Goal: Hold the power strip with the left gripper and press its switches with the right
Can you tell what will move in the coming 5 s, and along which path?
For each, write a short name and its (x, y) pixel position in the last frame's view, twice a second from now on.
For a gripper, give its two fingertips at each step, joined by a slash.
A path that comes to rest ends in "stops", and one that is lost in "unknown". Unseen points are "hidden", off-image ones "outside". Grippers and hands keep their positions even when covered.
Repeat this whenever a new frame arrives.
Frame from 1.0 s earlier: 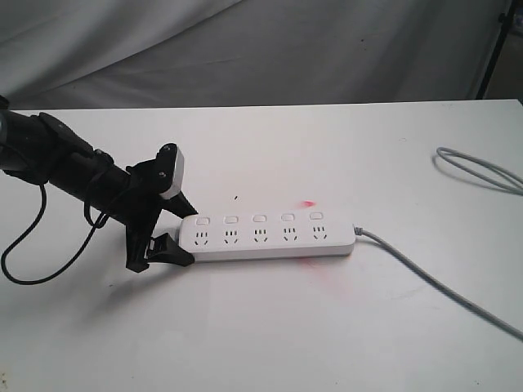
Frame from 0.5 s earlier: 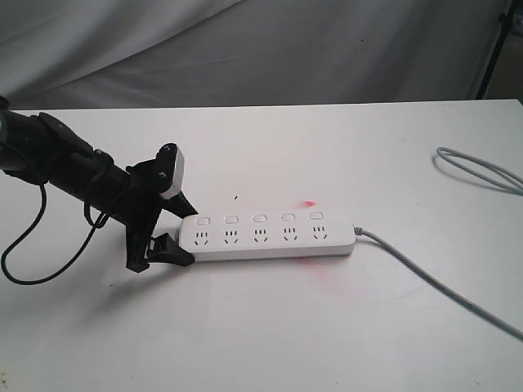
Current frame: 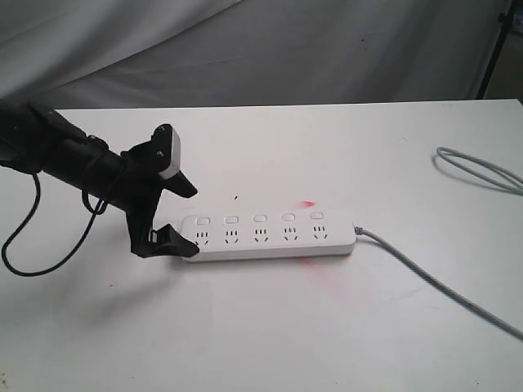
black gripper: (199, 251)/(197, 193) (121, 184)/(108, 108) (75, 150)/(41, 67) outside outside outside outside outside outside outside outside

